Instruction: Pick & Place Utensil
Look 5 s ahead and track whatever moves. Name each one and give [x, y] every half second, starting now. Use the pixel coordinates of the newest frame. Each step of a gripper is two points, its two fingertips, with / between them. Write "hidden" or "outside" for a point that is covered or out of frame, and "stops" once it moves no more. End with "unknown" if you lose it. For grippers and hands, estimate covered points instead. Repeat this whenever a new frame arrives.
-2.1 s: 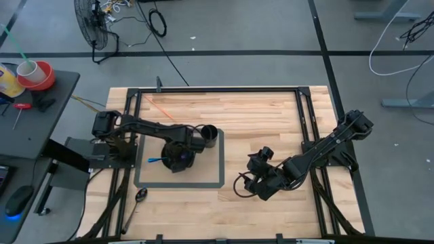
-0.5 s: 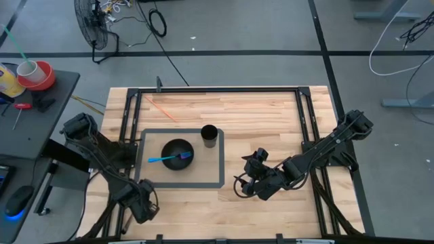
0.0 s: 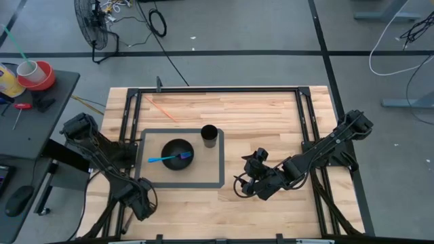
metal spoon: [135, 209] [138, 211] [141, 207] hidden [161, 161] [164, 152] [165, 154] [167, 156] [167, 157] [166, 157] [163, 158]
robot's left gripper: [133, 204]/[137, 207] [138, 202]/[142, 206] [145, 203]/[146, 204] [159, 184]/[160, 185] [167, 159]/[167, 160] [169, 151]/[169, 152] [172, 152]/[173, 153] stops

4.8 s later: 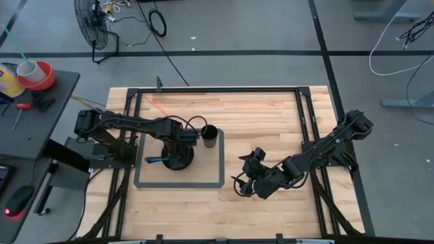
orange straw: [161, 109] [161, 109] [161, 109] [161, 109] [161, 109] [162, 112] [164, 113] [187, 96] [203, 97] [213, 105] [213, 114]
robot's left gripper: [175, 152]/[175, 154] [171, 133]/[172, 137] [167, 102]/[172, 103] [160, 104]/[168, 103] [161, 112]/[167, 111] [161, 115]/[161, 115] [162, 111]/[162, 111] [184, 107]/[185, 107] [208, 108]/[208, 108] [214, 115]/[214, 115] [211, 120]/[213, 122]

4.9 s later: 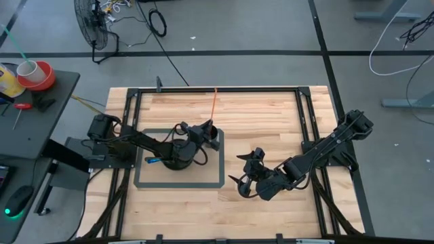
orange straw: [213, 112] [212, 122] stops
robot's left gripper: [211, 120]/[213, 121] [211, 122]/[215, 126] [192, 131]/[194, 137] [185, 132]/[185, 133] [166, 127]/[166, 128] [168, 129]/[168, 129] [169, 136]/[169, 136] [172, 137]/[172, 137] stops
robot's right gripper: [228, 175]/[237, 157] [228, 178]/[235, 159] [224, 174]/[224, 163] [236, 158]/[236, 156] [266, 140]/[266, 140] [277, 135]/[277, 135] [279, 142]/[279, 142] [273, 127]/[273, 126] stops

